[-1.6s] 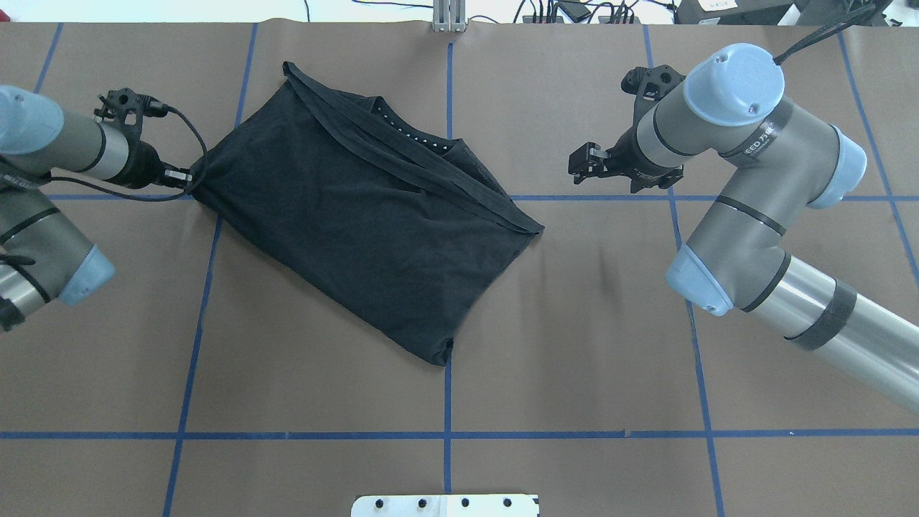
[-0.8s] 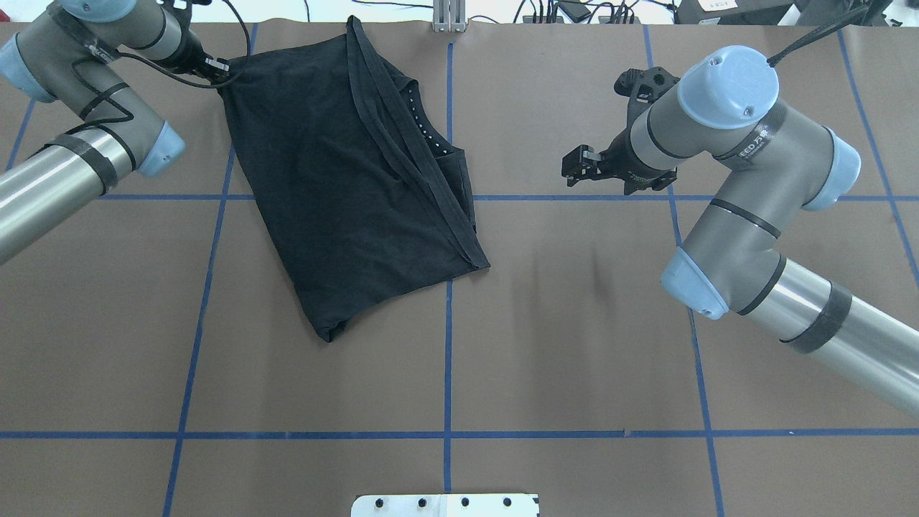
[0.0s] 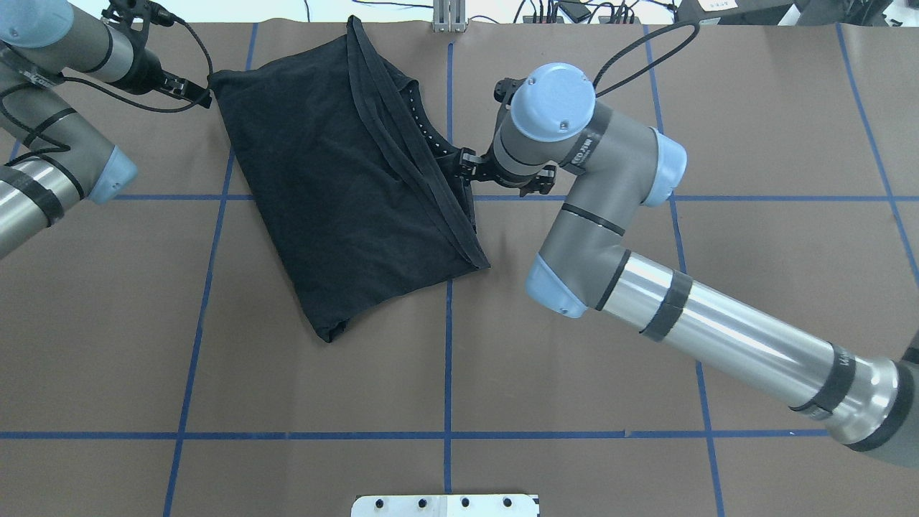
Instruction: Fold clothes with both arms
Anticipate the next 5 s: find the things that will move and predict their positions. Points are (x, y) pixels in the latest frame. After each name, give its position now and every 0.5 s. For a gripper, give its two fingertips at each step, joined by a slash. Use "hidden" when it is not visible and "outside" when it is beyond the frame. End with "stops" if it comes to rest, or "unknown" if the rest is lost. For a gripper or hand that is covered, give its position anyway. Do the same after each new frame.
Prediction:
black shirt: (352, 178) (352, 178) (352, 178) (352, 178) (352, 178) (352, 178) (352, 181) (354, 192) (365, 213) (389, 244) (394, 248)
robot's right gripper: (469, 182)/(520, 191) (437, 187)/(487, 197) (438, 199)/(486, 208) (445, 207)/(486, 215) (450, 211)/(478, 216) (453, 215)/(472, 218) (457, 216)/(464, 217) (453, 225)/(455, 226) (473, 274)/(474, 275) (488, 317)/(489, 318) (485, 325)/(488, 325)

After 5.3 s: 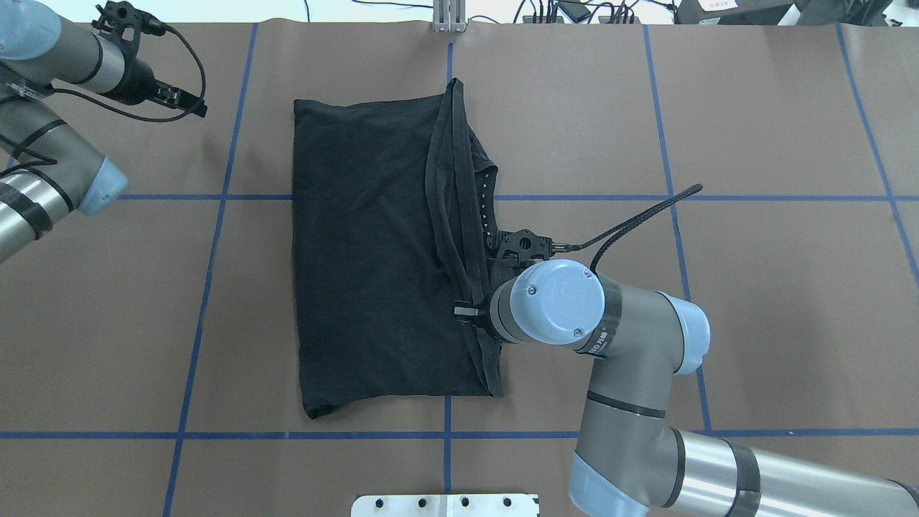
robot's right gripper: (473, 318)/(501, 321) (446, 276)/(500, 281) (436, 234)/(489, 234) (414, 224)/(462, 219) (431, 239)/(475, 224) (443, 239)/(486, 219) (464, 226)/(508, 204) (518, 241)/(565, 217) (498, 242)/(546, 219) (463, 285)/(512, 268) (452, 300)/(500, 283)

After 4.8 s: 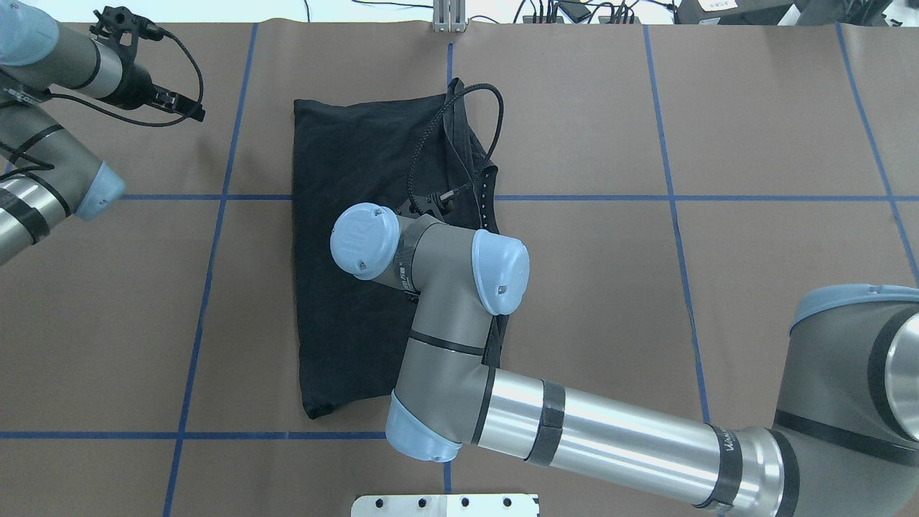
robot's right gripper: (452, 296)/(501, 280) (461, 303)/(508, 285) (474, 303)/(520, 284) (495, 293)/(540, 271) (526, 299)/(573, 276) (494, 271)/(545, 249) (454, 201)/(503, 186) (440, 164)/(487, 152) (464, 167)/(509, 150) (486, 164)/(531, 144) (495, 176)/(544, 161)

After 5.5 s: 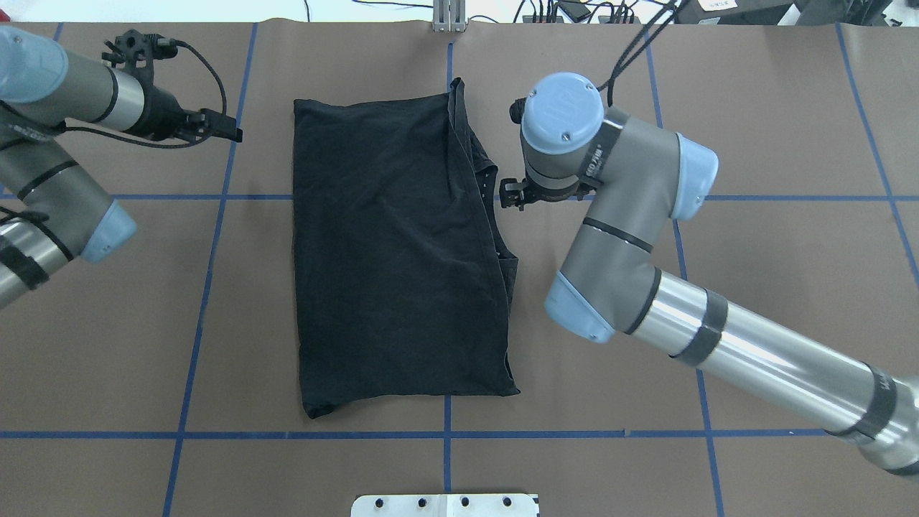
robot's left gripper: (206, 160)/(249, 158) (228, 260)/(271, 251) (274, 358)/(317, 341) (293, 395)/(331, 370) (312, 394)/(334, 379) (328, 388)/(332, 386) stops
robot's right gripper: (525, 221)/(580, 214) (523, 272)/(575, 272) (526, 278)/(578, 280) (523, 280)/(575, 284) (522, 281)/(574, 284) (521, 281)/(574, 285) (496, 291)/(548, 302) (474, 295)/(523, 306) (483, 292)/(520, 300) (489, 293)/(512, 298) (497, 295)/(498, 296)

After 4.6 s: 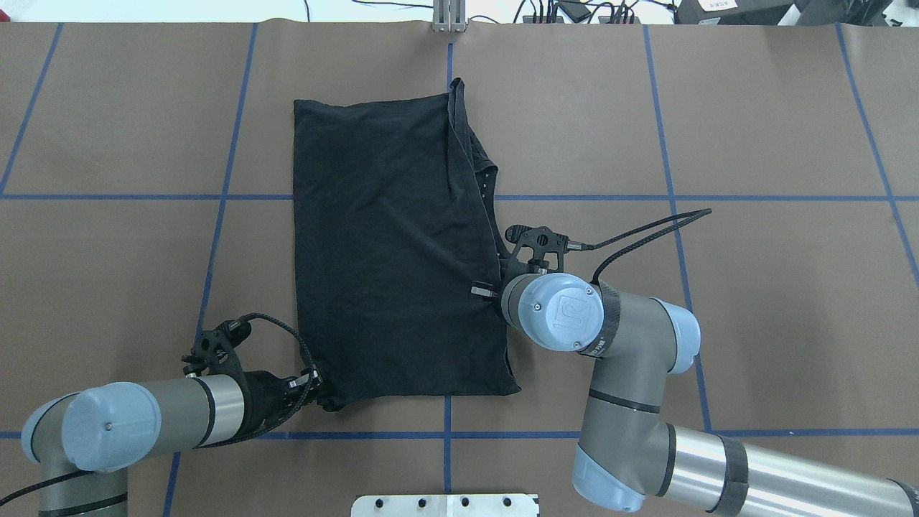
black shirt: (398, 250) (399, 253) (409, 279) (429, 319) (433, 311) (435, 270) (430, 246) (429, 233) (427, 221) (426, 209) (426, 199)
robot's left gripper: (330, 388)/(331, 387) (329, 388)/(330, 388) (335, 408)/(336, 408) (331, 453)/(333, 452) (342, 404)/(344, 403) (366, 312)/(368, 312) (347, 233)/(349, 233) (354, 185)/(355, 185) (351, 152)/(353, 152) (353, 127)/(355, 127) (361, 92)/(365, 92)
robot's right gripper: (494, 294)/(506, 296) (494, 298)/(496, 298) (500, 340)/(502, 341) (517, 391)/(519, 391) (521, 360)/(523, 361) (504, 301)/(505, 302) (513, 264)/(515, 264) (510, 227)/(512, 228) (509, 209)/(511, 210) (509, 211)/(511, 211) (501, 213)/(522, 218)

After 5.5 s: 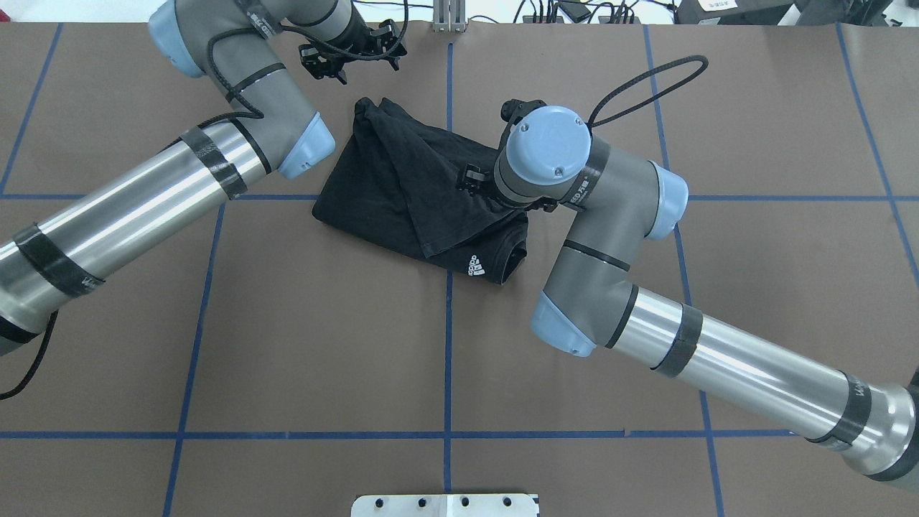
robot's left gripper: (346, 80)/(392, 69) (283, 97)/(332, 99) (241, 104)/(289, 112) (236, 107)/(283, 115) stops
robot's right gripper: (475, 192)/(524, 205) (438, 199)/(491, 210) (408, 226)/(459, 228) (409, 231)/(450, 225) (423, 244)/(446, 237) (435, 228)/(439, 226) (463, 171)/(465, 170) (517, 131)/(519, 130) (523, 130)/(547, 119) (504, 129)/(550, 107) (449, 167)/(495, 148)

